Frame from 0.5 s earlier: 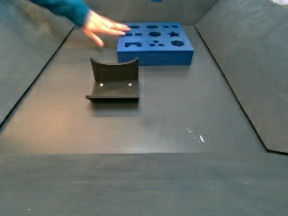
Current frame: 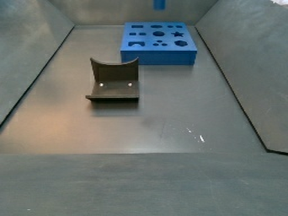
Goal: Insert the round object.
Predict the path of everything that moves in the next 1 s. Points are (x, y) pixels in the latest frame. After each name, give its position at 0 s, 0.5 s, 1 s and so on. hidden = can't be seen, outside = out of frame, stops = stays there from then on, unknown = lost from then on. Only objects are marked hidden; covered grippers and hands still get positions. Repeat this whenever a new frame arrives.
blue cylindrical peg: (159, 5) (163, 13) (162, 18)

